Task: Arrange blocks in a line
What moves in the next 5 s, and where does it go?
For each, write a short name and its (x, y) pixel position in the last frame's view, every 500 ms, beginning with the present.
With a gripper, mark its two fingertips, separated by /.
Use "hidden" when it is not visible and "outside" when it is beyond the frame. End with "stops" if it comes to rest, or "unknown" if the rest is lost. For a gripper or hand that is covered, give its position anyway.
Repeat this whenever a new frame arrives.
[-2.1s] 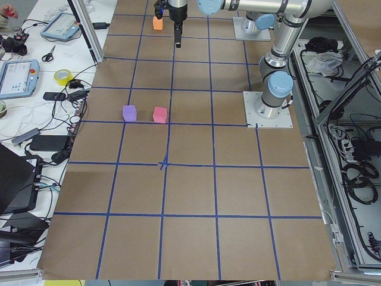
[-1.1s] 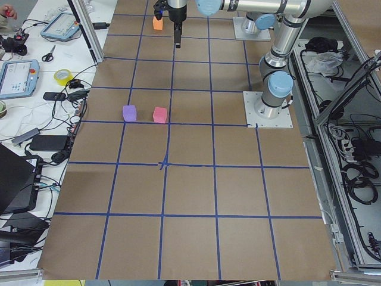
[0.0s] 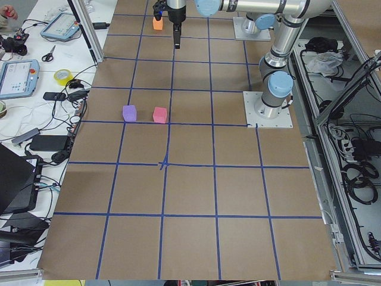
robot's right gripper: outside outside outside outside (162, 1)/outside (158, 14)/(160, 6) (155, 23)/(156, 16) (156, 27)/(157, 20) stops

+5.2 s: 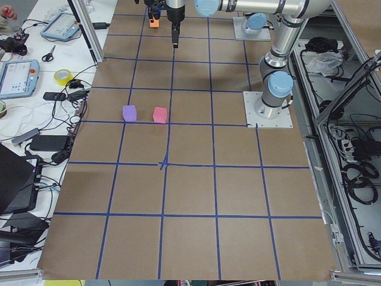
orange block: (154, 21) (153, 29) (153, 37) (156, 47) (159, 56) (160, 58) stops
robot's right gripper: (153, 24)/(153, 20) (150, 30)/(151, 25) (151, 42)/(152, 37) (155, 54)/(156, 49) (157, 60)/(158, 54) (159, 63)/(159, 57) (159, 64)/(160, 58) (159, 64)/(160, 59) (159, 65)/(160, 59) (159, 65)/(161, 56) (155, 50)/(157, 41)

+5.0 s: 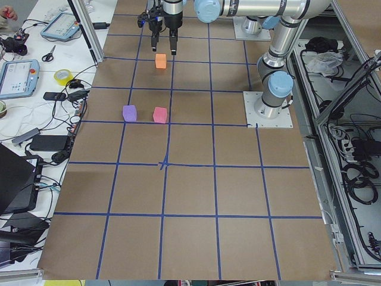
orange block: (161, 61) (161, 61) (161, 61) (161, 61) (161, 61) (160, 61) (160, 62) (158, 66) (152, 75) (148, 85) (149, 98)
robot's left gripper: (174, 55)/(174, 43) (170, 55)/(169, 42) (160, 53)/(157, 41) (156, 57)/(154, 47) (157, 61)/(155, 51) (157, 64)/(158, 54) (157, 65)/(159, 57) (153, 68)/(154, 62) (148, 75)/(147, 68) (144, 91)/(144, 84) (144, 105)/(146, 98)
robot's right gripper: (155, 52)/(157, 44) (163, 15)/(165, 7) outside stops

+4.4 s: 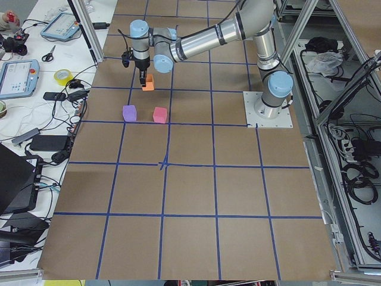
orange block: (148, 82) (149, 96) (149, 108) (146, 110) (144, 112) (143, 112) stops
robot's left gripper: (144, 88)/(144, 81) (144, 104)/(145, 96) (145, 112)/(146, 105) (140, 115)/(142, 108) (139, 116)/(141, 108) (139, 117)/(141, 109) (140, 118)/(141, 111) (140, 119)/(141, 111) (139, 120)/(141, 111) (137, 112)/(139, 99) (142, 89)/(146, 77)

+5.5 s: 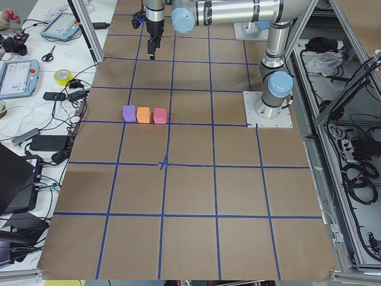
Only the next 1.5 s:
robot's left gripper: (152, 61)/(157, 50) (167, 46)/(170, 35) (172, 42)/(176, 31) (173, 40)/(177, 29)

